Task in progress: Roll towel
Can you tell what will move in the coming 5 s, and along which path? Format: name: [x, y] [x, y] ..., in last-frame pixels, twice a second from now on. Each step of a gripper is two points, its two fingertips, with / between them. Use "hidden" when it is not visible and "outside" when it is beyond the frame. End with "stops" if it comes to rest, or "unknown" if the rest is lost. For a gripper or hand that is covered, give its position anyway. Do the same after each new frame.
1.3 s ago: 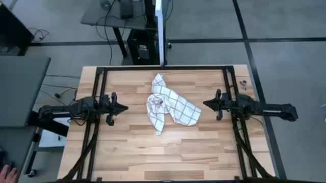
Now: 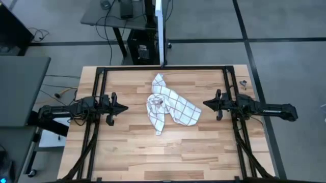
white checkered towel: [171, 105] [171, 105] [171, 105] [171, 105] [171, 105] [166, 113] [156, 121] stops
robot's left gripper: [129, 109]/[129, 109] [129, 109]/[129, 109] [127, 106]/[127, 106] [138, 101]/[138, 101] [152, 114]/[152, 114] [141, 133]/[141, 133] [119, 131]/[119, 131] [140, 132]/[140, 132] [144, 112]/[144, 112] [142, 107]/[142, 107] [144, 109]/[144, 109]
robot's right gripper: [203, 103]/[203, 103] [203, 103]/[203, 103] [203, 103]/[203, 103] [203, 103]/[203, 103] [203, 103]/[203, 103] [203, 103]/[203, 103] [203, 102]/[203, 102] [201, 104]/[201, 104] [175, 118]/[175, 118] [152, 125]/[152, 125] [154, 118]/[154, 118]

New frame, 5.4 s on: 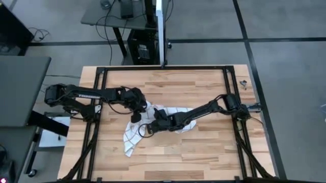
white checkered towel: [156, 121] [157, 123] [157, 124] [159, 125] [161, 126] [162, 125] [165, 123] [167, 121] [164, 119] stops
robot's left gripper: [146, 112]/[146, 112] [149, 114]/[149, 114] [148, 105]/[148, 105] [139, 100]/[139, 100] [142, 88]/[142, 88] [145, 107]/[145, 107] [150, 132]/[150, 132] [141, 125]/[141, 125] [145, 121]/[145, 121] stops
robot's right gripper: [154, 125]/[154, 125] [158, 123]/[158, 123] [162, 131]/[162, 131] [174, 149]/[174, 149] [181, 132]/[181, 132] [179, 114]/[179, 114] [178, 120]/[178, 120] [196, 109]/[196, 109] [186, 104]/[186, 104] [197, 110]/[201, 107] [189, 116]/[194, 114]

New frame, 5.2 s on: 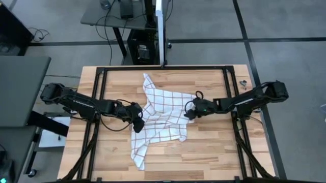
white checkered towel: [163, 118] [165, 116] [167, 116] [168, 115] [168, 115] [166, 116] [170, 110] [175, 113] [176, 114] [176, 114] [179, 120]
robot's left gripper: [145, 122]/[145, 122] [147, 119]/[147, 119] [155, 121]/[155, 121] [168, 130]/[168, 135] [173, 134]/[173, 138] [169, 135]/[169, 135] [160, 130]/[160, 130] [150, 147]/[150, 147] [152, 135]/[152, 135] [160, 121]/[160, 121] [154, 129]/[154, 129]
robot's right gripper: [184, 115]/[188, 114] [183, 98]/[183, 98] [182, 87]/[182, 87] [183, 90]/[183, 90] [184, 92]/[184, 92] [187, 90]/[187, 90] [200, 89]/[200, 89] [203, 97]/[203, 97] [203, 117]/[207, 114] [188, 124]/[192, 122] [190, 145]/[194, 142]

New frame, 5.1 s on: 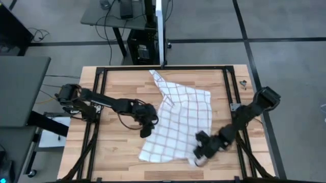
white checkered towel: [180, 122] [191, 132] [191, 132] [191, 132] [191, 132] [191, 132] [191, 136] [191, 142] stops
robot's left gripper: [155, 128]/[155, 128] [160, 116]/[160, 116] [157, 101]/[157, 103] [157, 100]/[160, 105] [155, 101]/[159, 104] [155, 101]/[158, 105] [156, 97]/[159, 102] [158, 101]/[159, 106] stops
robot's right gripper: [196, 152]/[199, 150] [202, 145]/[205, 144] [189, 124]/[192, 122] [187, 103]/[190, 100] [189, 99]/[191, 93] [192, 104]/[193, 103] [189, 115]/[189, 115] [191, 151]/[193, 148] [204, 114]/[211, 111] [202, 115]/[208, 114] [191, 114]/[194, 114]

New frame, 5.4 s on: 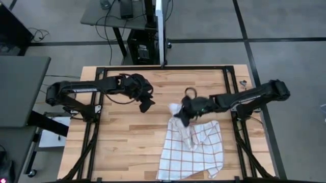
white checkered towel: [191, 145] [190, 148] [189, 148] [185, 148] stops
robot's left gripper: [153, 98]/[155, 103] [151, 103]/[153, 109] [156, 105]/[157, 111] [162, 114]/[161, 120] [164, 134]/[164, 140] [167, 136]/[168, 141] [168, 140]/[168, 140] [165, 136]/[165, 136] [164, 138]/[164, 138] [164, 137]/[164, 137] [161, 136]/[161, 136]
robot's right gripper: [174, 117]/[174, 117] [161, 150]/[161, 147] [168, 139]/[168, 132] [186, 132]/[187, 124] [196, 137]/[197, 130] [202, 144]/[203, 136] [201, 142]/[202, 134] [194, 135]/[193, 127] [181, 133]/[180, 127] [175, 133]/[173, 126] [180, 139]/[178, 134]

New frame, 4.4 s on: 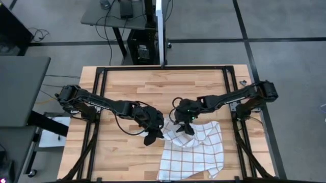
white checkered towel: [184, 147] [184, 147] [183, 146] [183, 144] [185, 135] [187, 127] [185, 126] [184, 125] stops
robot's left gripper: [164, 137]/[164, 137] [162, 137]/[162, 137] [159, 131]/[159, 131] [158, 131]/[158, 131] [160, 107]/[160, 107] [154, 73]/[154, 73] [152, 83]/[154, 86] [155, 106]/[156, 109] [165, 122]/[166, 125] [163, 129]/[165, 132] [157, 140]/[159, 143]
robot's right gripper: [176, 132]/[174, 126] [178, 139]/[175, 133] [179, 137]/[177, 132] [181, 125]/[181, 125] [193, 89]/[193, 89] [193, 76]/[194, 75] [195, 81]/[199, 78] [191, 110]/[194, 106] [190, 104]/[193, 101] [191, 106]/[194, 102] [200, 96]/[203, 93]

